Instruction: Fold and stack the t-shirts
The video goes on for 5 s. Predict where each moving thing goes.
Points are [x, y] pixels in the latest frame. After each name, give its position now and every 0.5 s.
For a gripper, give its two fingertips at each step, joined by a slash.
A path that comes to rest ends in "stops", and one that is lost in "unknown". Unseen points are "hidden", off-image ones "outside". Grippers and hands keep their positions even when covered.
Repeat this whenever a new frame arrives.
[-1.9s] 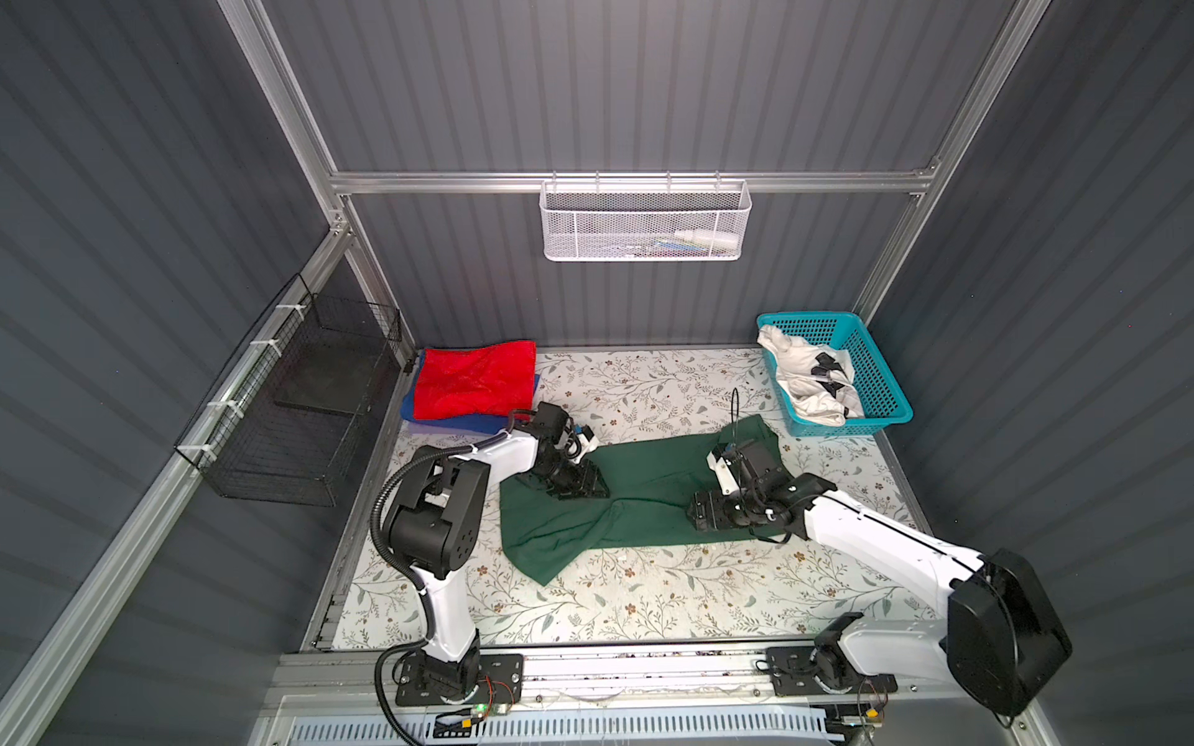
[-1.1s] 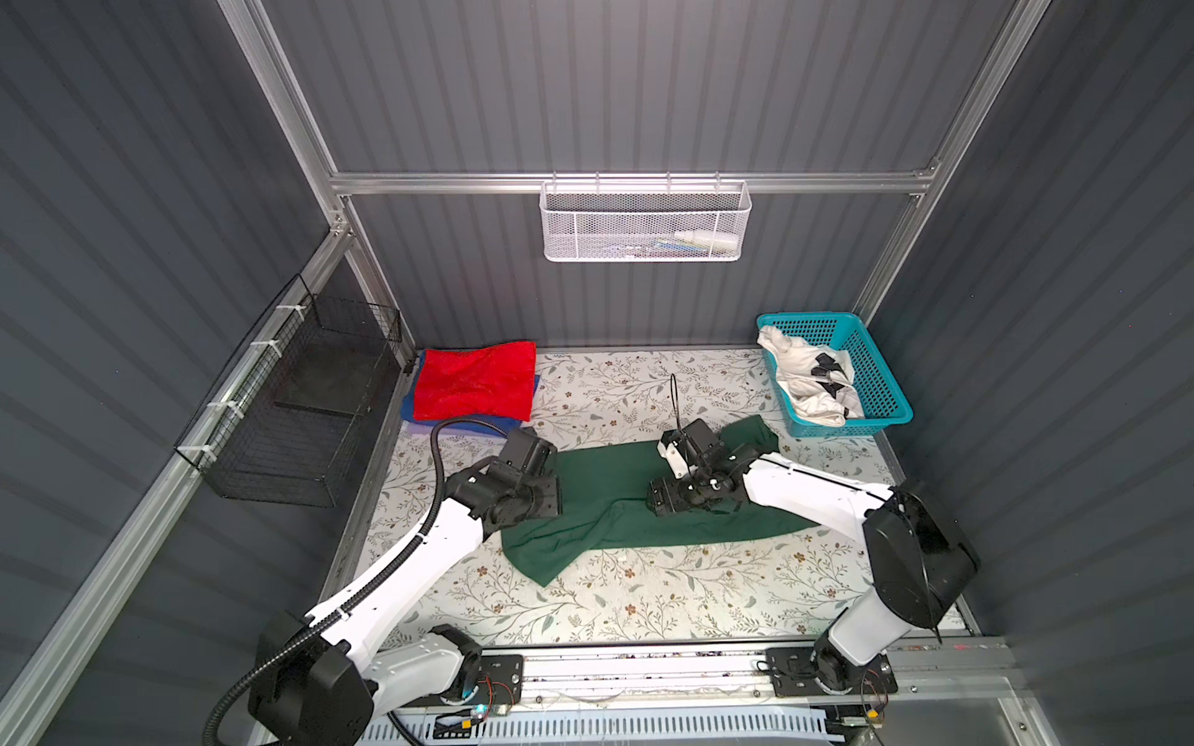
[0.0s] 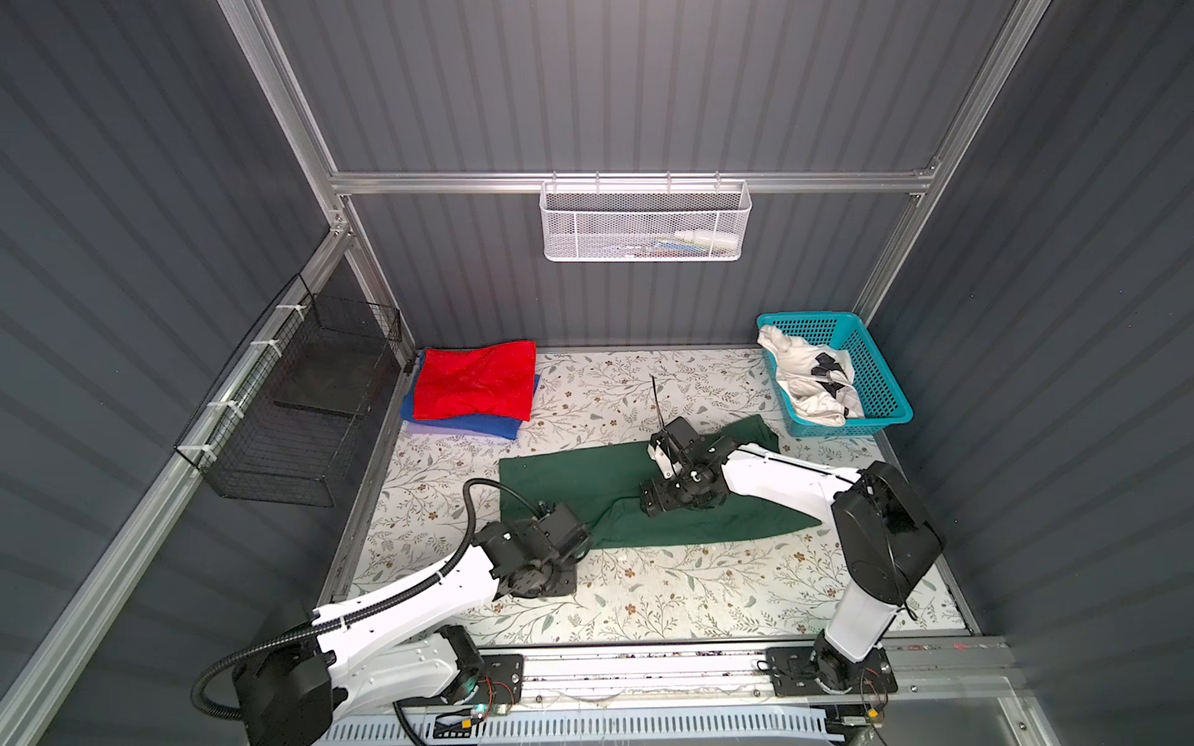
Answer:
left gripper: [550, 595]/[573, 591] [539, 610]/[562, 604] [541, 601]/[562, 593] [547, 582]/[565, 573] [550, 571]/[567, 561] [554, 559]/[569, 550] [543, 569]/[560, 559] [535, 580]/[552, 570] [529, 579]/[547, 570] [522, 574]/[541, 565] [519, 543]/[534, 532]
right gripper: [642, 492]/[651, 515] [640, 494]/[649, 515] [640, 498]/[649, 518] [640, 500]/[649, 520] [643, 500]/[652, 520] [645, 500]/[655, 520] [647, 496]/[657, 517] [658, 504]/[668, 522] [663, 513]/[675, 529] [664, 520]/[677, 535] [662, 509]/[675, 522]

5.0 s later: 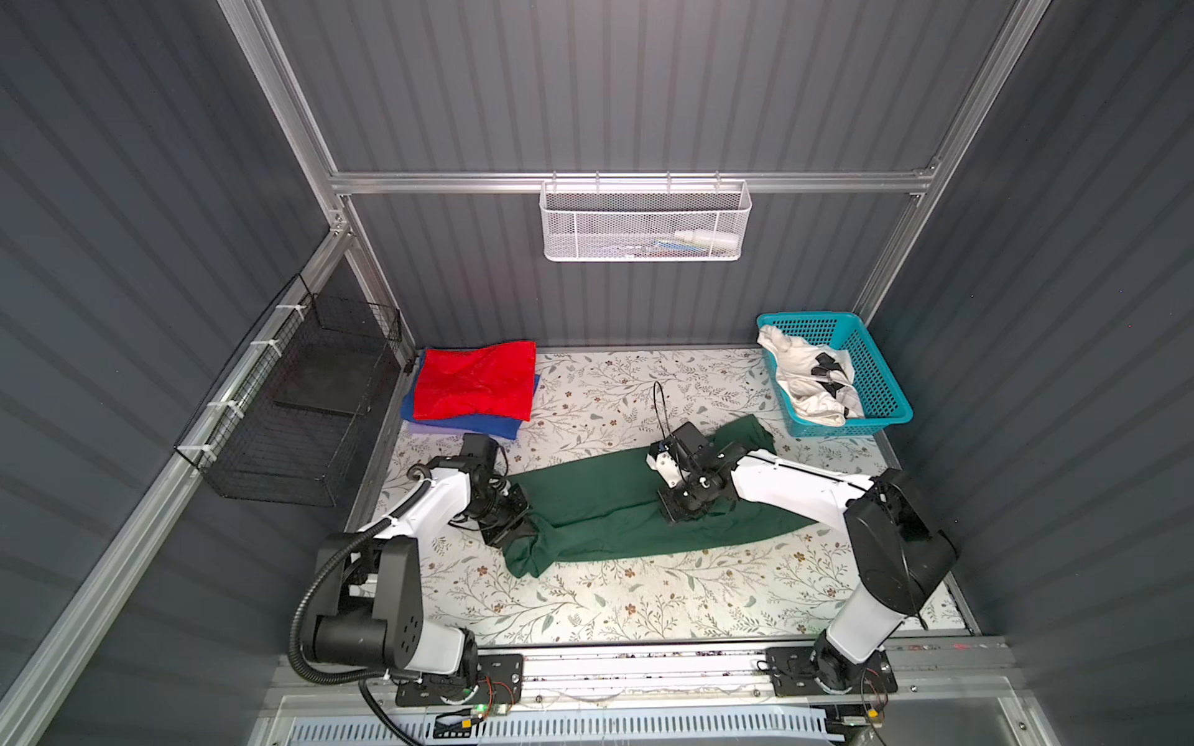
left gripper: [519, 543]/[534, 532] [513, 489]/[524, 472] [528, 517]/[541, 504] [531, 532]/[548, 522] [526, 534]/[545, 526] [522, 529]/[545, 521] [512, 543]/[533, 533] [500, 566]/[517, 555] [498, 571]/[518, 561] [496, 576]/[519, 567] [491, 565]/[511, 563]
right gripper: [662, 509]/[675, 522] [660, 490]/[672, 502] [660, 490]/[672, 502] [660, 490]/[672, 502] [660, 490]/[672, 502] [662, 490]/[673, 502] [667, 506]/[679, 517] [672, 526]/[685, 537] stops

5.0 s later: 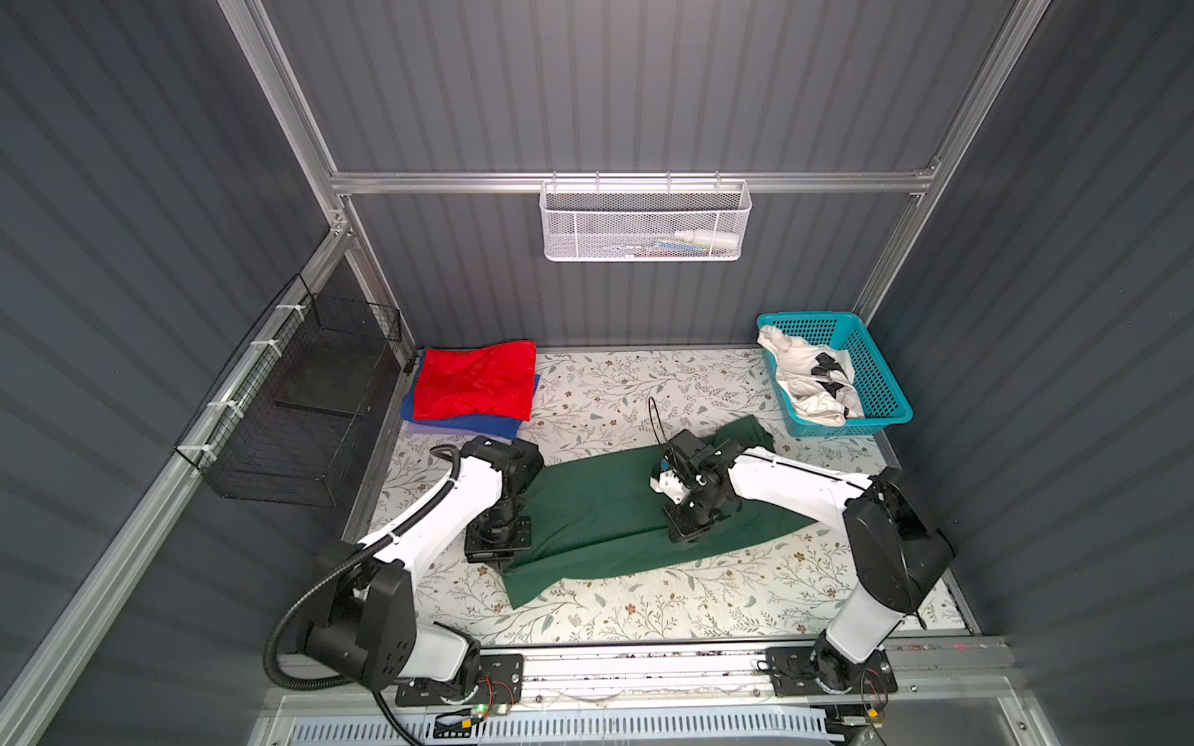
dark green t-shirt: [642, 509] [640, 511] [638, 511] [640, 509] [651, 503] [660, 499] [664, 498] [664, 493] [664, 488] stops
left gripper: [491, 565]/[511, 563] [485, 565]/[502, 563] [491, 554]/[508, 552] [496, 543]/[512, 541] [499, 517]/[525, 515] [513, 507]/[545, 505] [535, 517]/[565, 513] [539, 499]/[563, 492] [543, 482]/[562, 471] [547, 464]/[560, 449] [550, 468]/[562, 452]
right gripper: [672, 533]/[685, 543] [670, 528]/[683, 535] [679, 518]/[692, 526] [693, 513]/[707, 520] [707, 505]/[724, 510] [725, 490]/[743, 497] [746, 472]/[761, 483] [744, 481]/[761, 492] [743, 490]/[760, 502] [741, 500]/[759, 511] [732, 487]/[750, 498]

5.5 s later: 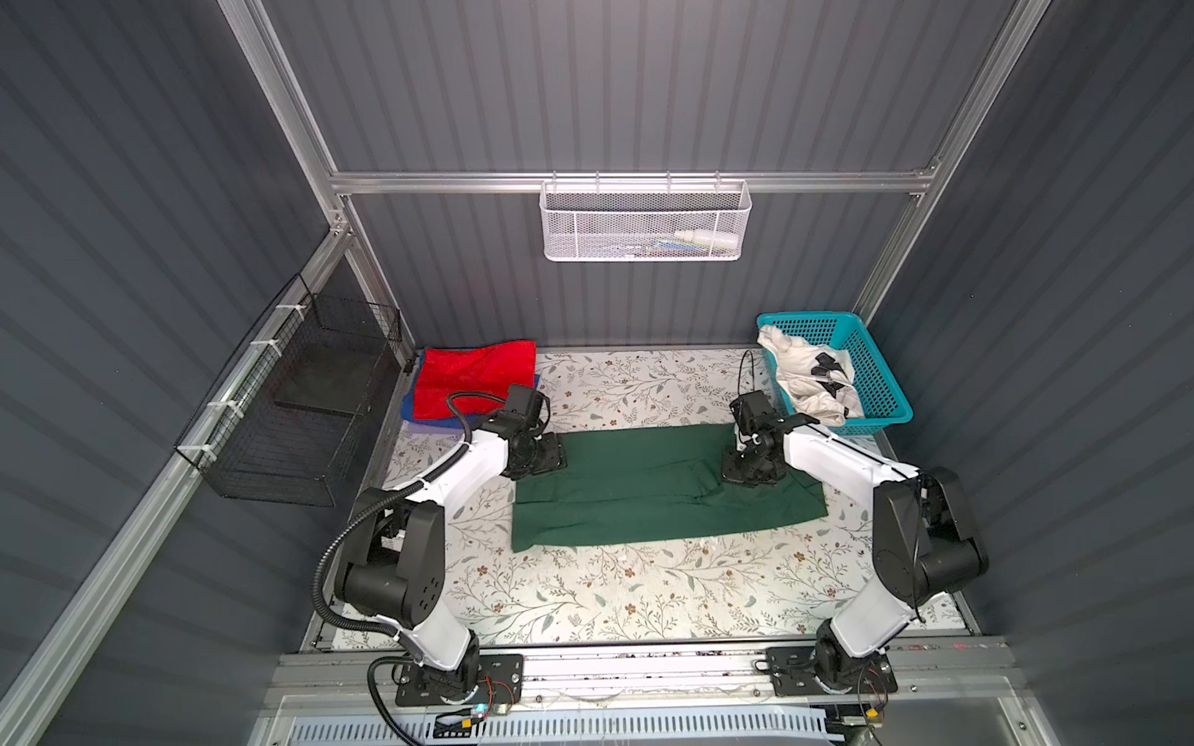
left gripper: [554, 472]/[563, 455] [580, 468]/[580, 448] [584, 463]/[582, 435] [584, 463]/[582, 433] [588, 463]/[584, 433] [590, 464]/[586, 435] [592, 464]/[588, 436] [593, 464]/[590, 436] [593, 464]/[590, 436] [576, 490]/[575, 463] [530, 550]/[547, 539]
right gripper: [724, 474]/[741, 485] [731, 502]/[750, 511] [731, 504]/[750, 513] [729, 504]/[748, 513] [729, 494]/[748, 504] [720, 479]/[740, 486] [711, 464]/[731, 469] [700, 453]/[722, 457] [688, 427]/[694, 444] [696, 421]/[700, 444] [718, 464]/[722, 483]

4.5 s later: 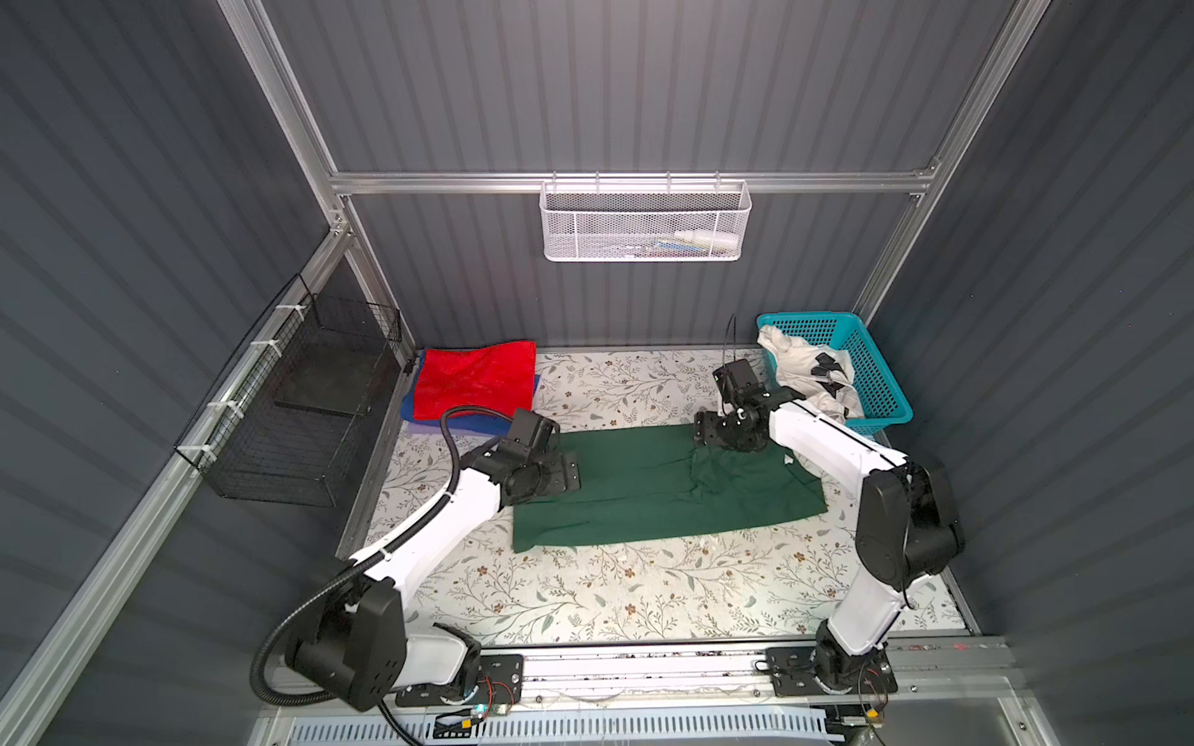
dark green t-shirt: [664, 483] [664, 483] [665, 482] [665, 481] [666, 479] [665, 478] [662, 479] [658, 476] [647, 467] [634, 458] [632, 461]
left gripper: [576, 490]/[575, 463] [530, 550]/[547, 539] [525, 548]/[544, 538] [521, 546]/[540, 537] [517, 545]/[537, 535] [513, 532]/[532, 520] [510, 523]/[527, 511] [534, 509]/[552, 500] [557, 507]/[574, 502] [590, 518]/[609, 513] [647, 535]/[666, 527]
right gripper: [696, 421]/[700, 444] [718, 464]/[722, 483] [721, 464]/[726, 482] [725, 463]/[729, 481] [728, 463]/[733, 479] [728, 463]/[734, 479] [727, 461]/[733, 478] [719, 456]/[727, 472] [709, 450]/[723, 462] [679, 426]/[694, 438] [646, 415]/[659, 426]

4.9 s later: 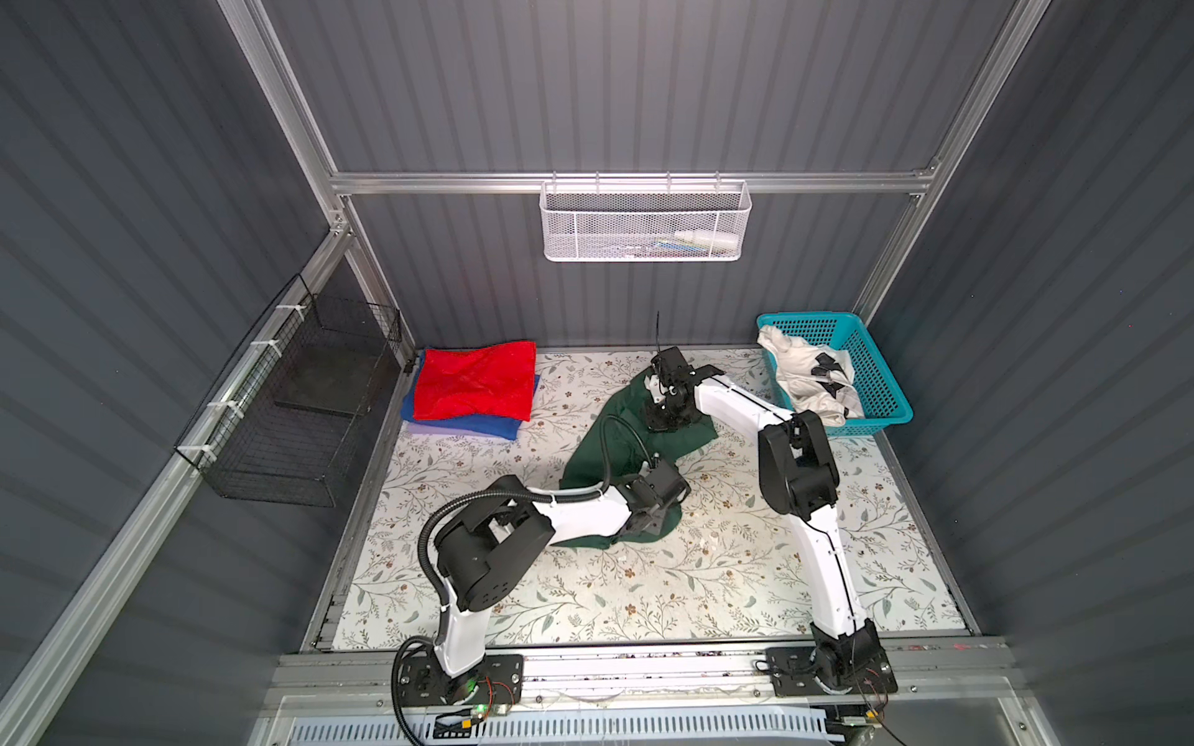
left gripper: [644, 533]/[662, 526] [662, 541]/[683, 532] [655, 546]/[675, 537] [657, 522]/[666, 494] [640, 500]/[641, 466] [634, 489]/[634, 454] [627, 492]/[627, 459] [612, 514]/[613, 482] [609, 534]/[612, 498] stops
right gripper: [649, 416]/[662, 427] [632, 412]/[645, 423] [638, 420]/[651, 431] [677, 392]/[679, 412] [680, 409]/[687, 426] [683, 388]/[691, 404] [685, 392]/[691, 410] [686, 450]/[688, 471] [680, 482]/[682, 502] [677, 457]/[681, 474] [695, 455]/[697, 472]

